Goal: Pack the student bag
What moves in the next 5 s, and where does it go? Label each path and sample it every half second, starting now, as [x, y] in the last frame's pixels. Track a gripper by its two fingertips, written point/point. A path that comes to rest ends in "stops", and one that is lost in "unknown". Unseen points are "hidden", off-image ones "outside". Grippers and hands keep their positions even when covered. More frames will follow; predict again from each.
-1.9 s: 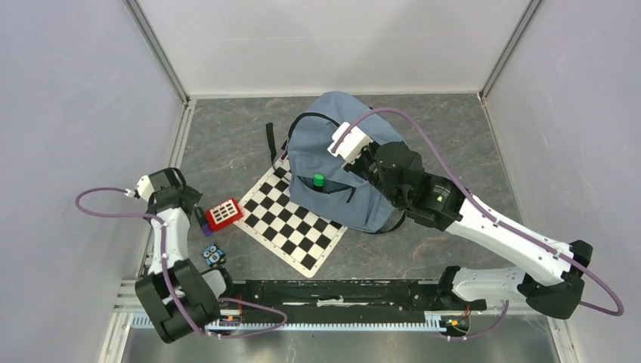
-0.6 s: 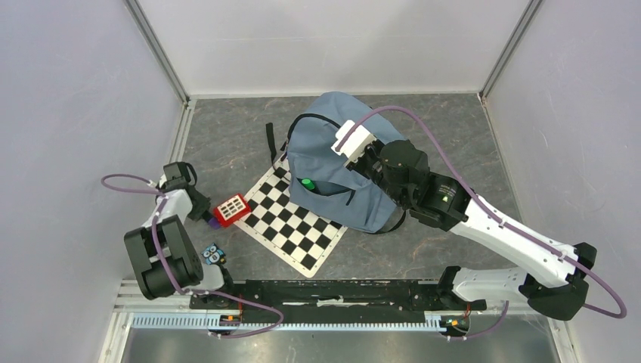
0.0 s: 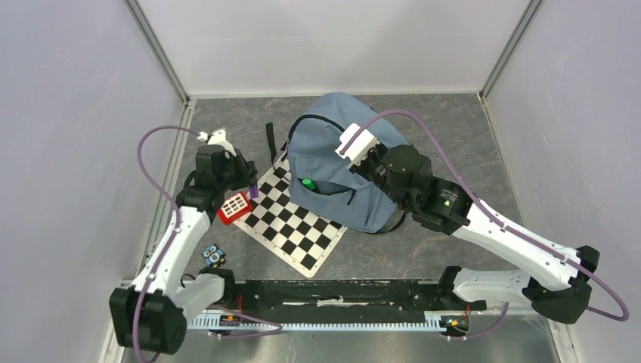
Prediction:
blue backpack: [345, 162] [345, 162] [345, 163] [345, 163] [346, 163] [350, 162] [355, 163] [360, 166] [365, 170] [370, 169] [374, 168]
purple-capped marker: [253, 185] [304, 183] hidden hidden hidden hidden hidden hidden hidden hidden hidden
robot's left gripper: [249, 172]/[254, 171] [310, 163]/[314, 166] [333, 171]/[336, 176] [332, 181]/[335, 185] [322, 170]/[336, 193] [339, 195]/[355, 210] [340, 206]/[358, 215] [353, 205]/[353, 205] [335, 206]/[335, 206] [340, 207]/[340, 207] [341, 205]/[341, 205]
robot's right gripper: [355, 144]/[355, 144] [354, 143]/[354, 143] [355, 143]/[355, 143] [355, 144]/[355, 144] [354, 144]/[354, 144] [360, 139]/[360, 139] [368, 134]/[368, 134] [372, 134]/[372, 134] [384, 134]/[384, 134] [374, 151]/[407, 133] [378, 155]/[413, 135]

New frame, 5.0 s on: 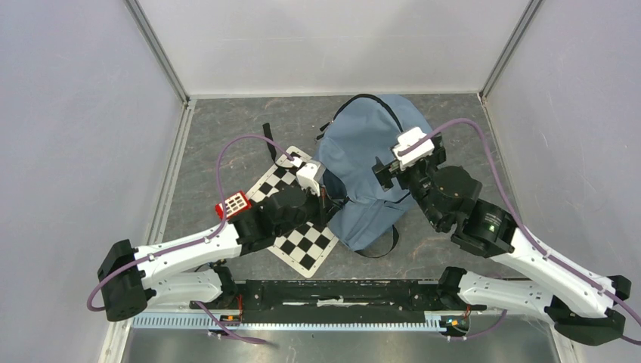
robot's left gripper: [341, 205]/[341, 205] [340, 204]/[340, 204] [338, 204]/[338, 204] [335, 204]/[335, 204] [320, 202]/[321, 203] [319, 198]/[331, 211] [328, 199]/[340, 213] [339, 202]/[339, 202] [335, 190]/[335, 190] [326, 178]/[326, 178] [326, 164]/[326, 164]
robot's right gripper: [377, 155]/[412, 135] [344, 188]/[363, 155] [346, 212]/[357, 184] [351, 200]/[351, 199] [351, 200]/[351, 200] [352, 200]/[352, 200] [351, 201]/[351, 201] [351, 202]/[351, 202] [349, 203]/[349, 203] stops

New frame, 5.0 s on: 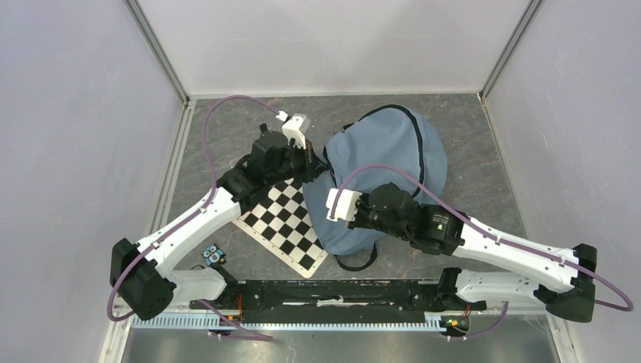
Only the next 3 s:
blue backpack: [375, 178] [374, 178] [374, 178] [380, 181] [391, 190] stops
robot's left gripper: [326, 164]/[326, 164] [327, 159]/[327, 159] [318, 131]/[318, 131] [305, 123]/[325, 122] [268, 127]/[293, 124] [214, 155]/[242, 147] [199, 170]/[229, 162]
robot's right gripper: [346, 203]/[346, 203] [350, 199]/[350, 199] [348, 203]/[348, 203] [346, 213]/[359, 189] [360, 183]/[387, 163] [441, 145]/[474, 148] [455, 153]/[490, 158]

